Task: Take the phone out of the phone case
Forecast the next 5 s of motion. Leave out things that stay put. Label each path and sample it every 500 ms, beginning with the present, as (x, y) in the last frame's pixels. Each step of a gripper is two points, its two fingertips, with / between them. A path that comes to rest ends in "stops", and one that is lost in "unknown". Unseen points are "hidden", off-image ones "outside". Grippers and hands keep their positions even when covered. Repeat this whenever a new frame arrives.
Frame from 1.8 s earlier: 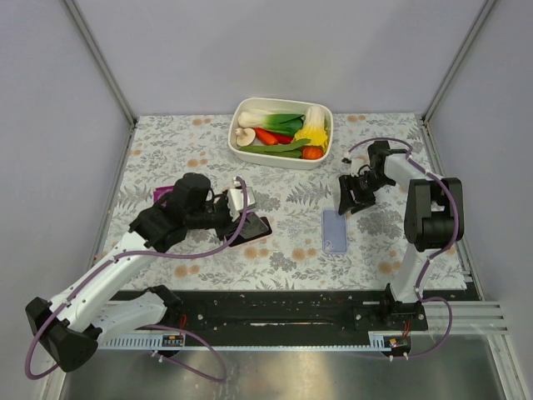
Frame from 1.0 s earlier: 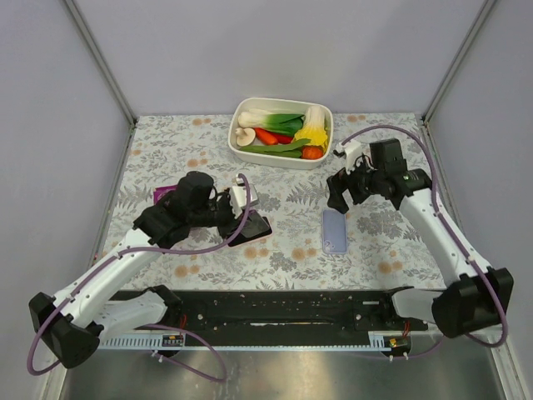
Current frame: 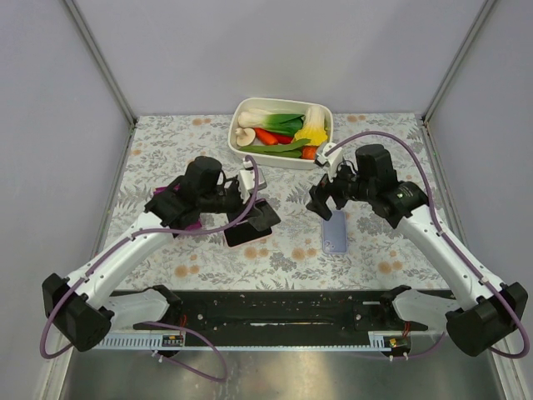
bare black phone: (261, 214) (280, 219) (299, 221) (302, 237) (304, 234) (304, 233) (304, 234) (306, 238) stops
left gripper: (261, 214)/(257, 218) (279, 217)/(275, 220) (301, 216)/(297, 218) (305, 232)/(302, 231) (306, 230)/(303, 228) (306, 230)/(303, 227) (307, 231)/(303, 227) (311, 228)/(304, 224) (293, 229)/(299, 217) (262, 233)/(283, 211) (240, 240)/(263, 219)
right gripper: (307, 206)/(327, 219) (302, 217)/(324, 228) (333, 212)/(348, 230) (341, 221)/(354, 238) (341, 223)/(354, 241) stops

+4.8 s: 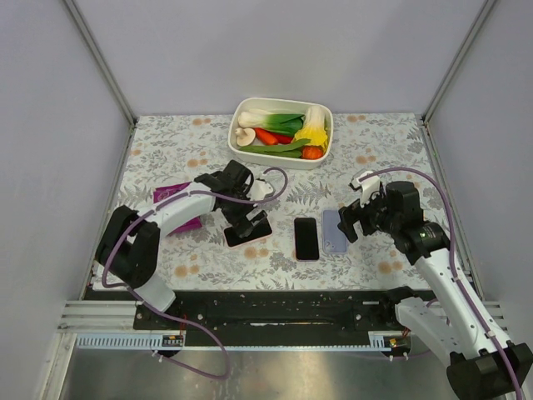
left gripper: (242, 238)/(265, 217) (239, 243)/(261, 222) (237, 247)/(258, 227) (237, 247)/(260, 228) (238, 246)/(260, 228) (238, 245)/(259, 227) (237, 236)/(256, 221) (236, 226)/(252, 214) (236, 238)/(258, 223) (236, 248)/(261, 232) (239, 250)/(263, 235)
right gripper: (339, 225)/(352, 242) (339, 226)/(352, 243) (338, 227)/(351, 243) (338, 227)/(351, 243) (334, 224)/(348, 239) (330, 221)/(345, 234) (317, 220)/(333, 230) (302, 220)/(320, 225) stops

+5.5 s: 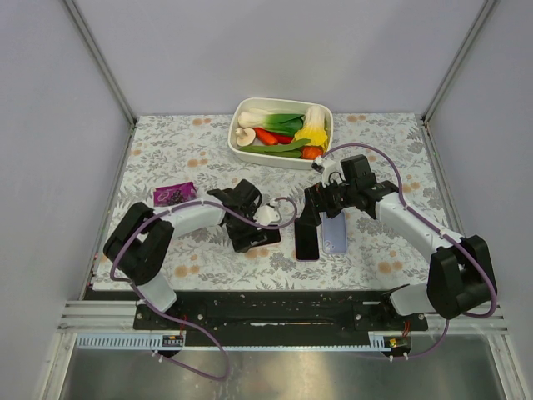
phone in pink case: (257, 237) (259, 237) (260, 236) (257, 236) (254, 238) (252, 239) (252, 239) (253, 240) (265, 234) (273, 229) (273, 228)
left gripper: (242, 252)/(266, 238) (242, 251)/(265, 236) (242, 250)/(265, 234) (242, 244)/(266, 228) (242, 240)/(268, 222) (252, 245)/(277, 228) (264, 252)/(290, 238) (269, 252)/(293, 241) (270, 243)/(291, 231) (272, 237)/(290, 223) (274, 236)/(292, 221)
right gripper: (298, 221)/(316, 225) (298, 221)/(316, 225) (297, 222)/(315, 225) (295, 224)/(313, 227) (294, 226)/(312, 229) (307, 229)/(325, 230) (322, 232)/(341, 233) (323, 233)/(343, 234) (318, 224)/(336, 226) (302, 211)/(319, 214) (290, 206)/(305, 212)

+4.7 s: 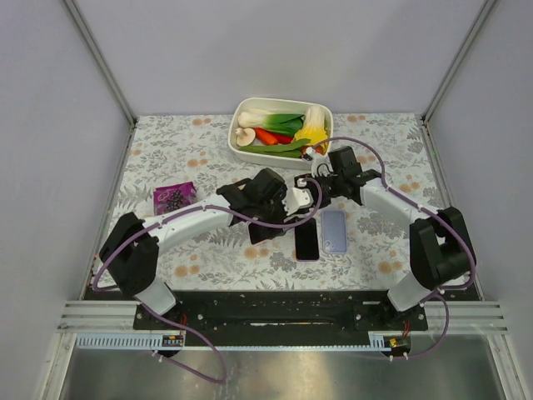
phone in pink case: (273, 228) (272, 227) (272, 227) (272, 228) (278, 227) (290, 220) (292, 218) (293, 216) (290, 211) (279, 200) (281, 200)
left gripper: (273, 237)/(291, 223) (274, 235)/(292, 220) (274, 234)/(292, 219) (273, 233)/(290, 218) (262, 231)/(281, 217) (241, 235)/(261, 227) (259, 237)/(265, 227) (274, 239)/(270, 227) (275, 232)/(272, 222) (269, 221)/(265, 212) (269, 221)/(265, 213)
right gripper: (294, 205)/(311, 210) (287, 207)/(302, 213) (287, 210)/(300, 218) (287, 212)/(298, 222) (292, 215)/(298, 221) (303, 211)/(307, 217) (304, 210)/(308, 216) (305, 209)/(309, 216) (302, 205)/(312, 214) (294, 193)/(319, 205) (286, 183)/(310, 193)

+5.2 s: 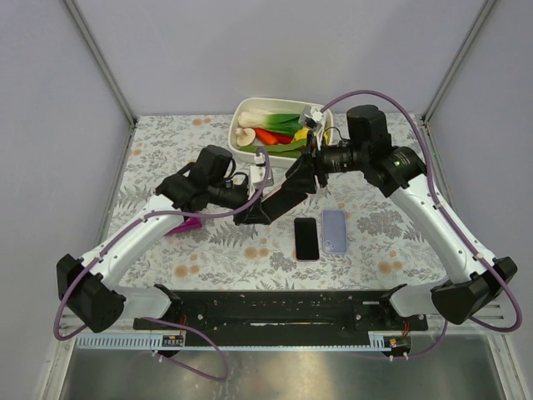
phone in pink case: (282, 201) (280, 209) (277, 212) (277, 210) (279, 208) (273, 175) (273, 171) (274, 175) (275, 178) (276, 190) (274, 199)
left gripper: (271, 223)/(266, 214) (269, 224)/(267, 215) (267, 223)/(267, 214) (266, 220)/(266, 212) (265, 219)/(265, 210) (268, 200)/(263, 190) (271, 200)/(264, 190) (274, 204)/(266, 196) (275, 208)/(268, 200) (278, 218)/(270, 210) (275, 223)/(269, 215)
right gripper: (282, 185)/(304, 193) (282, 191)/(292, 196) (281, 193)/(286, 198) (293, 182)/(306, 189) (308, 168)/(332, 179) (316, 153)/(316, 165) (309, 153)/(305, 163) (300, 156)/(298, 163) (297, 161)/(297, 166) (297, 169)/(297, 175) (295, 179)/(295, 186)

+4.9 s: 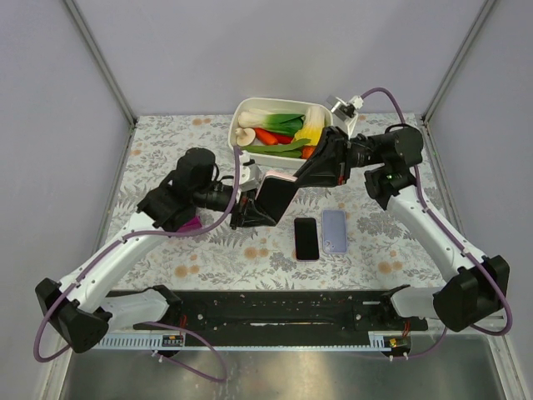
phone in pink case: (274, 198) (275, 203) (271, 205) (266, 205) (265, 203) (268, 199) (273, 196) (274, 199) (273, 203) (270, 206) (273, 210)
left gripper: (276, 223)/(268, 215) (274, 222)/(270, 214) (267, 221)/(265, 213) (259, 219)/(257, 211) (255, 216)/(255, 208) (260, 215)/(258, 207) (270, 219)/(264, 211) (272, 224)/(266, 216) (272, 228)/(265, 220) stops
right gripper: (295, 177)/(295, 184) (294, 187)/(296, 193) (290, 191)/(292, 198) (284, 192)/(288, 200) (283, 190)/(288, 200) (289, 185)/(291, 201) (296, 177)/(295, 198) (298, 179)/(297, 194) (297, 183)/(297, 192) (293, 188)/(293, 197) (295, 198)/(297, 205)

